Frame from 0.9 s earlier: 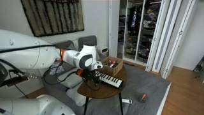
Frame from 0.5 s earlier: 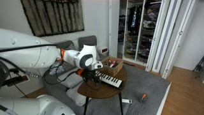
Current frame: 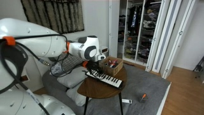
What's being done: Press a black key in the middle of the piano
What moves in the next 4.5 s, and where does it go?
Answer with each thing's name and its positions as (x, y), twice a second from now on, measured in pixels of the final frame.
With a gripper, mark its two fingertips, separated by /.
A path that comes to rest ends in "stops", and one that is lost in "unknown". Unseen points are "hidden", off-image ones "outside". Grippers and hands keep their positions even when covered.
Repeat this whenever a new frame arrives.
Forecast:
gripper: (100, 77)/(91, 74) (101, 76)/(97, 75) (102, 75)/(102, 75) (102, 75)/(102, 75) (103, 75)/(103, 75) (103, 76)/(103, 76) (103, 74)/(103, 74) (101, 72)/(101, 72) (101, 72)/(96, 71) (101, 71)/(92, 70)

